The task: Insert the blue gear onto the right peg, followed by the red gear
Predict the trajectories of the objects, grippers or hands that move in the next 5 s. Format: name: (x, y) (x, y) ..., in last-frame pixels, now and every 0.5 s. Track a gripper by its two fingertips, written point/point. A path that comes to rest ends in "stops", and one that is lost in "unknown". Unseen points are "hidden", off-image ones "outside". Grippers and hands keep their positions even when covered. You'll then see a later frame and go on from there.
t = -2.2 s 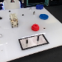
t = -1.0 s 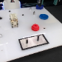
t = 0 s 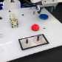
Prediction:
blue gear: (44, 17) (44, 17) (44, 17) (45, 16) (45, 15) (45, 15) (45, 20) (44, 27) (41, 31) (38, 33) (39, 34)
gripper: (40, 12)/(52, 10) (38, 16)/(49, 15) (41, 16)/(48, 15) (41, 14)/(49, 13) (39, 12)/(48, 11) (39, 14)/(49, 13) (38, 20)/(49, 18) (36, 28)/(48, 26) (33, 33)/(44, 31) (31, 33)/(43, 31) (32, 34)/(44, 32)

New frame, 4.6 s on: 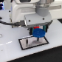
blue gear: (39, 33) (39, 35) (39, 37) (38, 40) stops
red gear: (35, 28) (35, 28) hidden hidden (35, 28) (35, 28) (35, 28) (35, 28) (37, 27) (38, 27) (39, 27)
gripper: (32, 33)/(43, 31) (32, 35)/(43, 33) (31, 39)/(42, 37) (30, 38)/(46, 36) (32, 29)/(49, 26) (34, 27)/(49, 24) (30, 28)/(44, 25) (29, 28)/(43, 26) (32, 28)/(40, 26) (33, 23)/(40, 22) (33, 24)/(41, 23)

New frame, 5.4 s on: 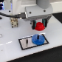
red gear: (40, 27) (41, 31) (40, 33) (41, 34) (41, 34) (41, 34) (41, 35) (41, 34) (40, 33) (40, 34) (39, 37)
gripper: (35, 27)/(43, 26) (36, 32)/(44, 31) (35, 34)/(43, 32) (36, 34)/(44, 33) (36, 35)/(44, 34) (36, 34)/(44, 32) (36, 35)/(44, 34) (35, 34)/(44, 32) (35, 35)/(43, 33) (34, 34)/(42, 33) (34, 38)/(41, 37)

